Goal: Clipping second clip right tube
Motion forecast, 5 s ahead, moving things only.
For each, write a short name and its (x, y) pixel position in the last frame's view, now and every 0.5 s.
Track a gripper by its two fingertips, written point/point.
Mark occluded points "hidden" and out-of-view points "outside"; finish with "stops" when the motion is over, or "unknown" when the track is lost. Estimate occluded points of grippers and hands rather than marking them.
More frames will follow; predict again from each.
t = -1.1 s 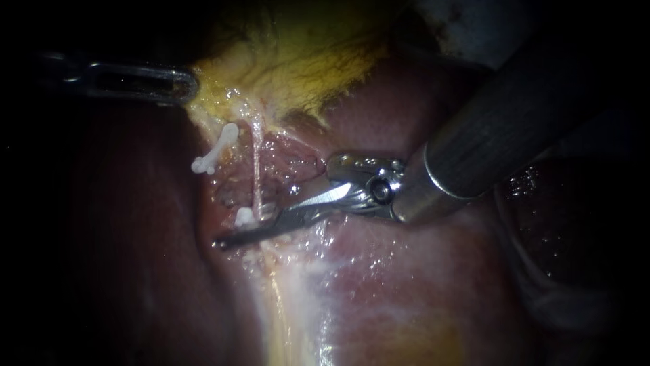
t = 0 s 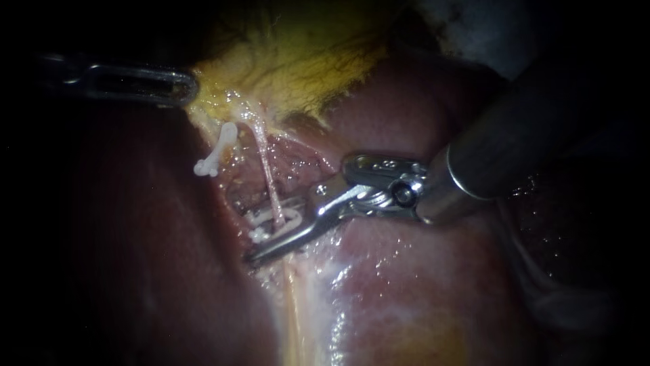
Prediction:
white surgical clip: (276, 226) (276, 226) (283, 224) (296, 222) (306, 219) (312, 214) (315, 212) (321, 213) (330, 210) (324, 208) (313, 211)
right gripper: (247, 263)/(247, 217) (248, 257)/(246, 218) (256, 253)/(250, 217) (272, 254)/(262, 215) (283, 257)/(269, 212) (293, 250)/(278, 206) (295, 250)/(281, 204) (295, 254)/(288, 200) (304, 253)/(299, 193) (298, 248)/(294, 188) (286, 249)/(282, 195)

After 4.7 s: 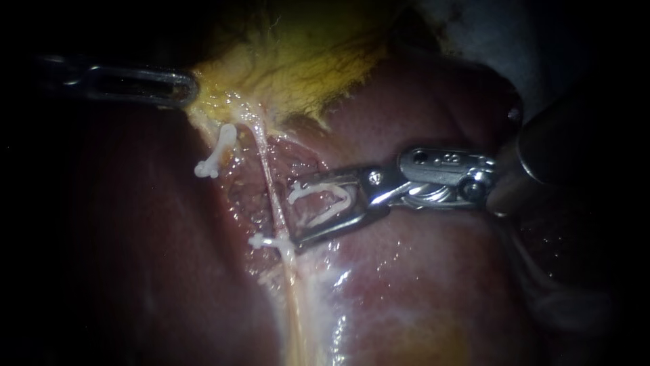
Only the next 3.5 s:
white surgical clip: (320, 206) (308, 213) (288, 222) (286, 227) (275, 228) (264, 229) (259, 231) (255, 233)
right gripper: (294, 246)/(289, 186) (281, 251)/(276, 200) (264, 249)/(253, 216) (261, 257)/(252, 224) (249, 254)/(241, 225) (237, 251)/(230, 227) (225, 250)/(222, 232) (216, 249)/(215, 237)

